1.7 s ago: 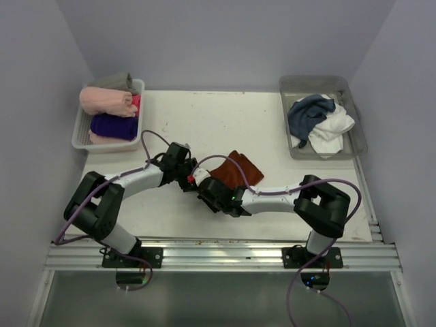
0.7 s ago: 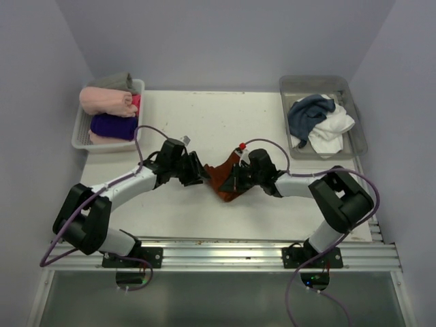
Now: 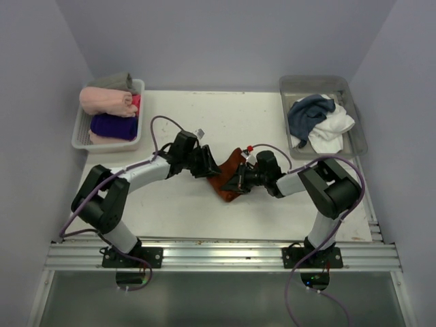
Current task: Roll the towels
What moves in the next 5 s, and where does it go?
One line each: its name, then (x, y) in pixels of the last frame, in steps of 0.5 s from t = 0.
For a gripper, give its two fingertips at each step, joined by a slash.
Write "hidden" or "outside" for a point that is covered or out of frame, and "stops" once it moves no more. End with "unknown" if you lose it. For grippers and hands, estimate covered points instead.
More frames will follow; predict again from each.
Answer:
robot's left gripper: (214, 174)/(221, 172) (219, 175)/(225, 173) (219, 175)/(225, 173) (219, 175)/(225, 173) (217, 175)/(225, 172) (203, 178)/(217, 173) (205, 182)/(217, 176) (211, 179)/(218, 175) (211, 179)/(216, 176) (210, 180)/(216, 176) (202, 180)/(212, 174)
robot's right gripper: (221, 189)/(221, 189) (223, 189)/(224, 189) (235, 182)/(240, 181) (227, 186)/(227, 186) (231, 188)/(231, 188) (230, 189)/(230, 189) (229, 189)/(229, 189) (229, 189)/(230, 189) (217, 192)/(228, 183) (220, 198)/(228, 189) (220, 192)/(222, 190)

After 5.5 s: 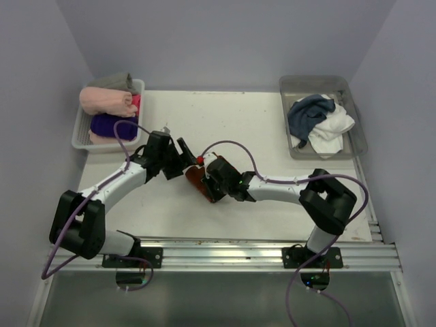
robot's left gripper: (183, 173)/(199, 163) (184, 183)/(200, 172) (191, 184)/(199, 179) (191, 184)/(198, 179) (190, 183)/(198, 178) (190, 183)/(198, 178) (185, 176)/(202, 166) (185, 172)/(201, 162) (189, 176)/(205, 166) (197, 179)/(207, 173) (198, 176)/(208, 170)
robot's right gripper: (208, 193)/(210, 192) (204, 193)/(206, 192) (205, 192)/(208, 192) (203, 191)/(218, 183) (196, 203)/(206, 188) (204, 198)/(208, 191) (207, 189)/(210, 187) (208, 187)/(210, 186) (212, 185)/(214, 185) (214, 187)/(216, 187) (208, 184)/(223, 178)

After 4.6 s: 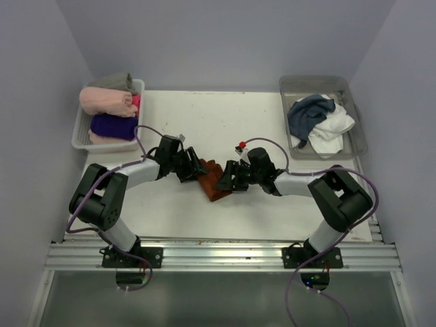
brown towel: (214, 180) (214, 180) (213, 179) (213, 178) (212, 177) (212, 177) (212, 178) (212, 177) (210, 176) (200, 162) (160, 113)
robot's left gripper: (198, 178)/(207, 172) (198, 177)/(208, 171) (198, 177)/(208, 171) (196, 178)/(209, 170) (192, 172)/(209, 163) (198, 174)/(214, 166) (203, 178)/(217, 171) (206, 180)/(218, 173) (210, 178)/(214, 175) (200, 164)/(205, 162) (149, 109)/(153, 105)
robot's right gripper: (215, 187)/(224, 188) (201, 188)/(216, 177) (202, 196)/(213, 183) (208, 190)/(212, 186) (211, 187)/(216, 184) (211, 184)/(215, 184) (214, 185)/(217, 186) (214, 185)/(217, 186) (213, 185)/(220, 188) (225, 170)/(237, 169) (238, 175)/(253, 173)

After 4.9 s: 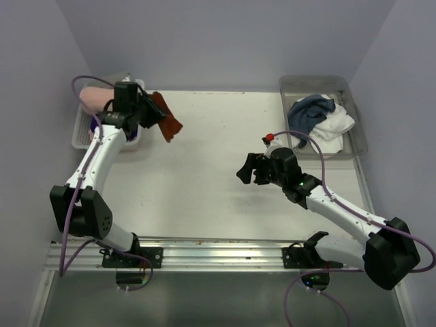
brown towel: (164, 117) (134, 90) (113, 76) (110, 78) (110, 88) (105, 81) (106, 87) (106, 90) (105, 89) (105, 88) (106, 85)
robot's left gripper: (162, 118)/(166, 114) (129, 90)/(132, 85) (108, 75)/(110, 70) (109, 80)/(109, 75) (108, 93)/(108, 88) (104, 86)/(104, 81) (107, 93)/(108, 89) (106, 100)/(108, 88) (102, 101)/(106, 86) (103, 99)/(108, 81) (103, 99)/(109, 79)
robot's right gripper: (237, 174)/(253, 172) (239, 176)/(254, 174) (238, 177)/(254, 176) (239, 178)/(255, 176) (240, 178)/(256, 176) (240, 178)/(256, 176) (240, 179)/(255, 177) (239, 180)/(255, 178) (237, 182)/(252, 180) stops

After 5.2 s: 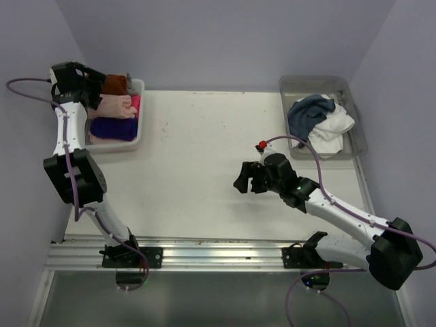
dark blue towel: (307, 117) (307, 117) (307, 117) (306, 118) (305, 119) (315, 101) (269, 114) (230, 155) (222, 166) (222, 165) (222, 158)
robot's left gripper: (101, 97)/(107, 77) (97, 87)/(108, 69) (175, 104)/(195, 98) (207, 162)/(227, 163) (213, 171)/(232, 173) (204, 154)/(224, 155) (162, 128)/(183, 123) (160, 137)/(179, 132) (198, 171)/(214, 171) (205, 173)/(210, 173) (207, 157)/(207, 157)
robot's right gripper: (234, 184)/(250, 182) (237, 179)/(254, 177) (285, 143)/(303, 149) (303, 104)/(318, 115) (306, 106)/(307, 107) (323, 78)/(323, 78) (275, 75)/(275, 75) (235, 150)/(248, 151) (242, 178)/(256, 178) (239, 172)/(249, 171) (245, 167)/(245, 167)

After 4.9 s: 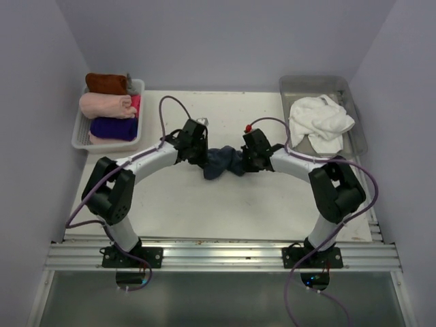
dark blue towel: (223, 162) (221, 133) (225, 145) (235, 155) (244, 165) (247, 166) (235, 161) (225, 166) (227, 172) stops
robot's left gripper: (208, 162)/(208, 162) (186, 124)/(186, 124) (179, 106)/(201, 105) (189, 144)/(204, 144) (206, 159)/(220, 161) (207, 154)/(217, 154) (197, 151)/(197, 151) (173, 186)/(186, 182) (175, 190)/(190, 186) (181, 193)/(192, 191) (185, 192)/(189, 191)
robot's right gripper: (244, 169)/(244, 169) (259, 134)/(259, 134) (263, 150)/(263, 150) (259, 164)/(269, 165) (243, 193)/(251, 192) (234, 206)/(239, 204) (244, 181)/(244, 181) (253, 201)/(265, 198) (255, 206)/(268, 209) (250, 201)/(262, 205) (258, 206)/(259, 206)

